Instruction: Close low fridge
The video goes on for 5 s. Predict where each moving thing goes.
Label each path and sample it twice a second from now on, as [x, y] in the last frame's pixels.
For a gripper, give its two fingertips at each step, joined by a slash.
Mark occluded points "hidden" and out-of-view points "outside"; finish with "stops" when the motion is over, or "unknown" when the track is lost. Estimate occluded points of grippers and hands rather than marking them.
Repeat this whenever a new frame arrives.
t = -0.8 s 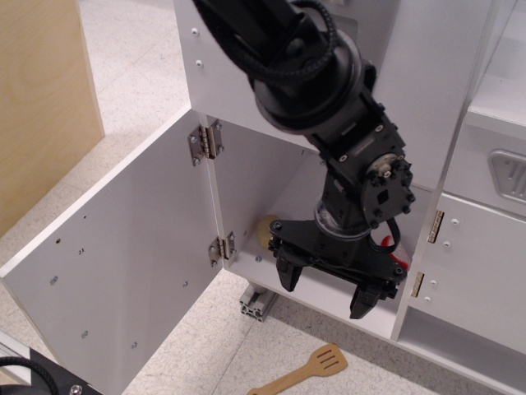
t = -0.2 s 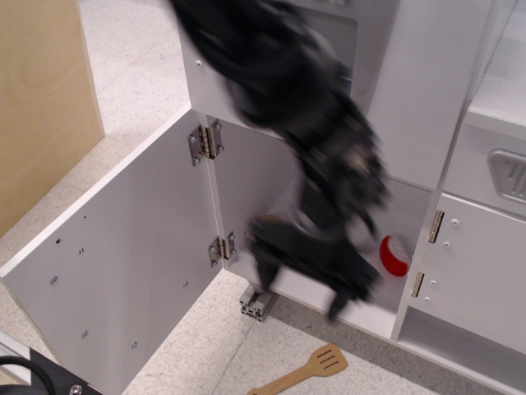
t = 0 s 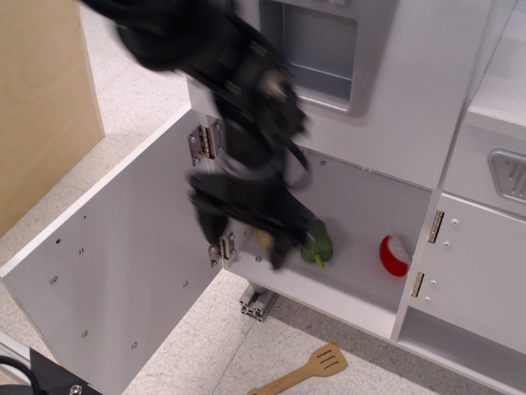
white lower fridge door: [127, 258] [127, 258] [127, 258] [138, 267] [189, 279] [247, 276] [262, 269] [267, 267] [267, 267] [273, 264] [284, 253]
black robot gripper: [214, 244]/[276, 269] [148, 190]/[207, 212] [107, 160]/[162, 181] [113, 177]/[171, 199] [156, 203]/[216, 223] [208, 214]/[269, 225] [239, 202]/[304, 210] [210, 215]/[276, 231] [189, 248]/[247, 265] [204, 266]/[260, 282] [233, 264]/[289, 277]

